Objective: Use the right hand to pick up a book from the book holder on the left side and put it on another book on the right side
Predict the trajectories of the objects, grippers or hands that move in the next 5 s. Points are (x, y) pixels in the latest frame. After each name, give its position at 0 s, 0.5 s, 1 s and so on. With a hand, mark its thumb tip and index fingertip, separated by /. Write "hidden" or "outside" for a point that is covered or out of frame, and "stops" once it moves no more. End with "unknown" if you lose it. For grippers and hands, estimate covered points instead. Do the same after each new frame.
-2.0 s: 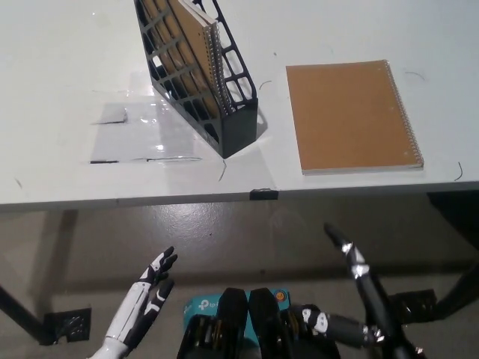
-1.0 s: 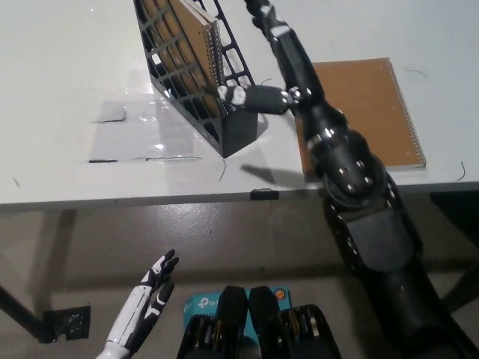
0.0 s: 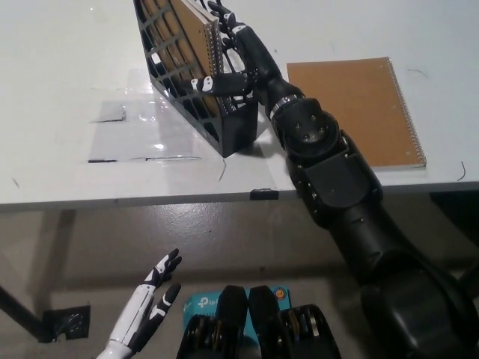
brown spiral notebook: (189, 51) (184, 51) (183, 52) (183, 50) (181, 43) (190, 35) (201, 23) (206, 6) (266, 0) (332, 0) (333, 19)
left robot hand: (179, 285)/(177, 250) (189, 290)/(179, 251) (198, 293)/(180, 251) (197, 292)/(180, 251) (196, 292)/(180, 251) (196, 292)/(179, 251) (196, 292)/(179, 252) (197, 292)/(180, 253) (195, 295)/(178, 256) (194, 299)/(178, 260) (192, 298)/(177, 261)
right robot hand: (178, 85)/(210, 3) (157, 76)/(194, 0) (156, 85)/(196, 10) (177, 73)/(210, 30) (186, 51)/(212, 22) (204, 29)/(232, 10) (222, 8)/(251, 0) (227, 1)/(253, 0) (309, 0)/(332, 0) (377, 0)/(394, 0) (370, 0)/(385, 0)

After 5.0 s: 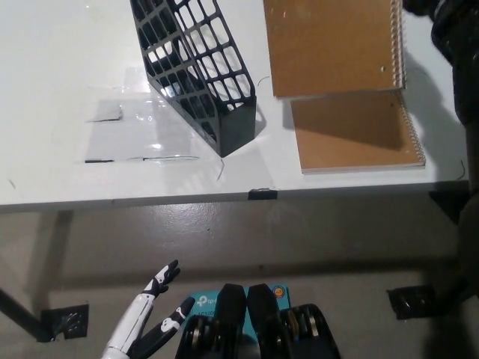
brown spiral notebook: (333, 19) (335, 68) (359, 72) (341, 99) (325, 108) stops
left robot hand: (192, 298)/(177, 261) (192, 299)/(175, 260) (191, 299)/(174, 260) (190, 298)/(174, 260) (189, 299)/(172, 262) (189, 301)/(172, 264) (189, 302)/(171, 266) (187, 298)/(172, 265) (186, 272)/(170, 236) (185, 263)/(171, 228) (184, 263)/(171, 228)
right robot hand: (370, 0)/(385, 0) (369, 1)/(378, 6) (397, 6)/(404, 15) (401, 49)/(412, 21) (437, 27)/(448, 3) (447, 0)/(466, 0) (382, 104)/(406, 51) (355, 171)/(376, 105) (326, 222)/(344, 159) (321, 249)/(332, 206) (321, 253)/(332, 209)

